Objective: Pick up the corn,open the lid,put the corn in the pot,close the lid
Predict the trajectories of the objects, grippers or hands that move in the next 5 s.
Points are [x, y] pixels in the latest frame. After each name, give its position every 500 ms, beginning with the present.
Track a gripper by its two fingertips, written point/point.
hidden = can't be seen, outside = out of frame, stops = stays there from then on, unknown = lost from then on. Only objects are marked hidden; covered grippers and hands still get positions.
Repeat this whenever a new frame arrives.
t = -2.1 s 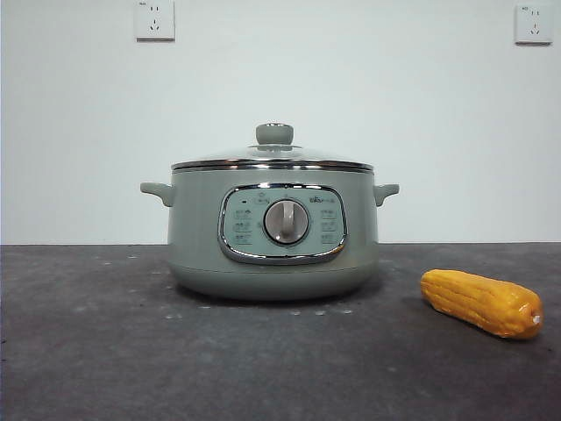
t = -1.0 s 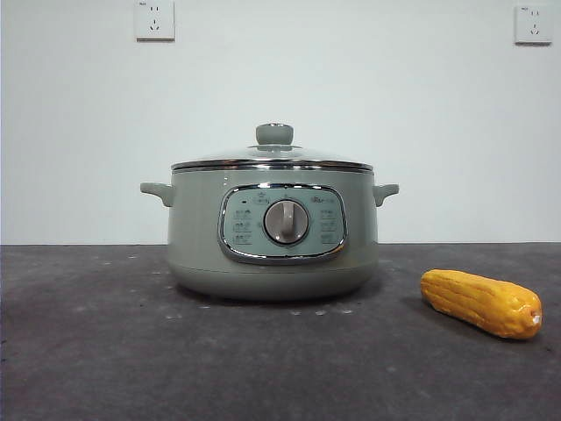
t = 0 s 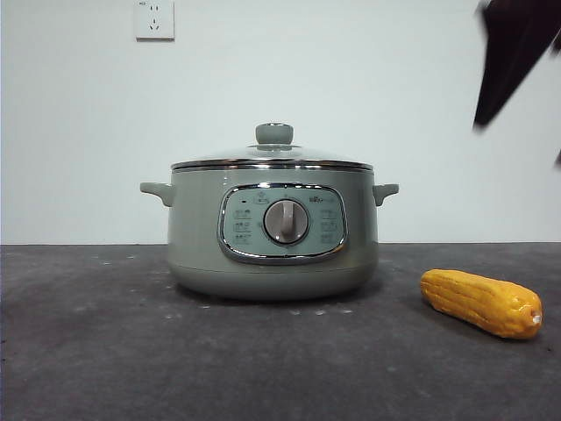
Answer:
yellow corn cob: [482, 303] [483, 303] [490, 266] [519, 103] [549, 16] [556, 2] [557, 1] [557, 1] [558, 0] [542, 7] [443, 48]
glass pot lid with knob: [273, 153] [273, 153] [273, 153] [273, 153] [273, 153] [273, 153] [273, 153] [273, 153] [272, 146] [254, 89] [164, 8]
left gripper: outside outside outside outside [223, 83]/[276, 60] [245, 138]/[297, 123] [253, 144]/[302, 134] [258, 140]/[295, 137] [257, 131]/[294, 127] [255, 85]/[291, 80] outside
right gripper: [478, 129]/[557, 167] [453, 290]/[525, 293] [478, 272]/[516, 260] [501, 127]/[538, 116] outside outside outside outside outside outside [427, 48]/[470, 49]

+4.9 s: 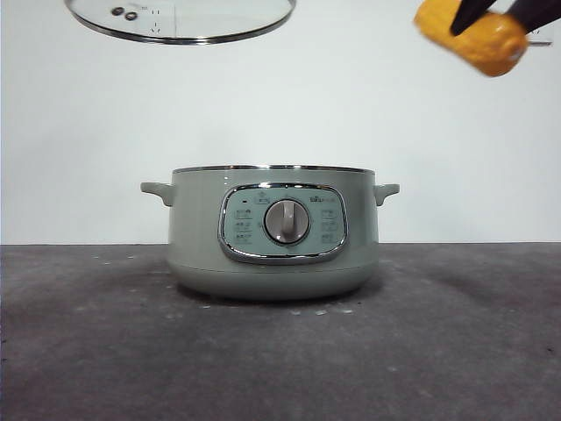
yellow corn cob: [471, 35] [334, 100] hidden hidden hidden hidden hidden hidden hidden hidden hidden
glass pot lid with knob: [180, 9] [102, 7] [60, 2] [54, 0] [56, 0] [88, 16] [157, 52] [251, 122] [266, 149] [267, 149] [273, 147]
left gripper: outside outside outside outside outside outside outside [239, 101]/[276, 95] [252, 132]/[288, 129] [253, 132]/[290, 129] [259, 131]/[296, 127]
right gripper: [454, 34]/[500, 36] [320, 99]/[355, 101] [266, 180]/[297, 182] [259, 219]/[300, 221] [245, 108]/[295, 122] outside outside outside outside outside outside

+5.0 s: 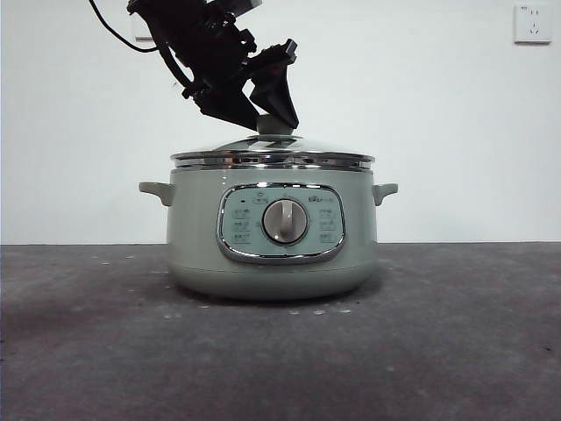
left gripper: [259, 131]/[296, 127] [260, 138]/[296, 134] [257, 138]/[294, 134] [237, 90]/[281, 76] outside outside outside outside outside outside outside

